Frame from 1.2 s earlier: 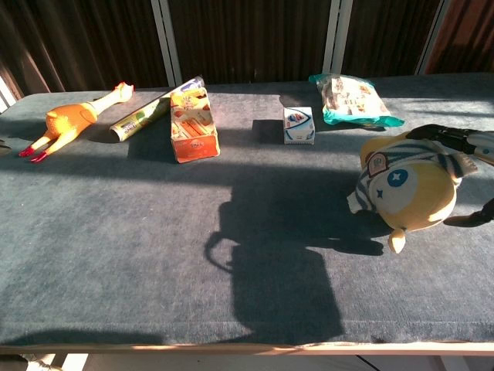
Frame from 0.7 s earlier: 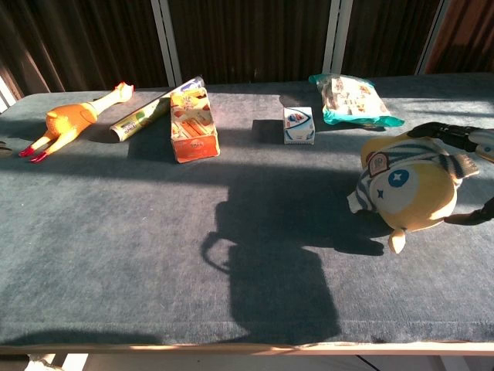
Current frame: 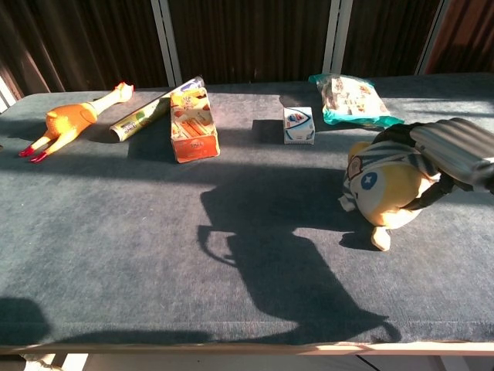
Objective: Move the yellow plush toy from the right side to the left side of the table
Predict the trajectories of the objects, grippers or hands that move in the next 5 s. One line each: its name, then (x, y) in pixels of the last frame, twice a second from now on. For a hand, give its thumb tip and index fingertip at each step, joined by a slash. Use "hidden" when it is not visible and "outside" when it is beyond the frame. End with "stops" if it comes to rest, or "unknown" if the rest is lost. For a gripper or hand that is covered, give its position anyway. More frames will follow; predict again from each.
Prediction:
yellow plush toy: (390, 182) (313, 165) (211, 216) (214, 199) (214, 200) (214, 200) (214, 196) (209, 189) (175, 171) (111, 163) (99, 174)
left robot hand: outside outside outside outside outside (105, 259)/(158, 154) (162, 247)/(217, 160) (196, 233)/(250, 165) (160, 213)/(200, 159) (98, 203)/(135, 147) (82, 222)/(125, 153)
right robot hand: (402, 208)/(373, 145) (333, 193)/(306, 121) (230, 239)/(201, 167) (263, 214)/(223, 119) (300, 193)/(254, 91) outside outside outside outside outside outside

